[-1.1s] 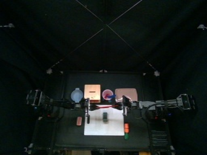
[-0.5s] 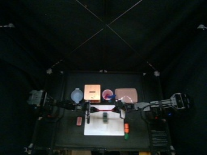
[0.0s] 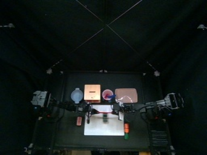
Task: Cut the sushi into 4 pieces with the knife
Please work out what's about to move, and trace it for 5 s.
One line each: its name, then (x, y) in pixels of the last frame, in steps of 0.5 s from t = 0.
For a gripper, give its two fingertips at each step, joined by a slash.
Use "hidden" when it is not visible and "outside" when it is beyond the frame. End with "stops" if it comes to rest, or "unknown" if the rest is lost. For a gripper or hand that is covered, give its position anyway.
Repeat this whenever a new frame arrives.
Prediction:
left gripper: (99, 113)/(99, 112) (100, 114)/(100, 112) (100, 114)/(100, 113) (100, 115)/(100, 114) (100, 116)/(100, 114) (100, 115)/(100, 114) (100, 112)/(100, 111) (101, 115)/(101, 113) (101, 117)/(101, 116) stops

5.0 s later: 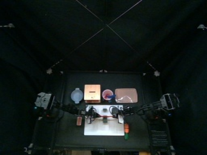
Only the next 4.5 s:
sushi piece: (105, 117) (100, 111) stops

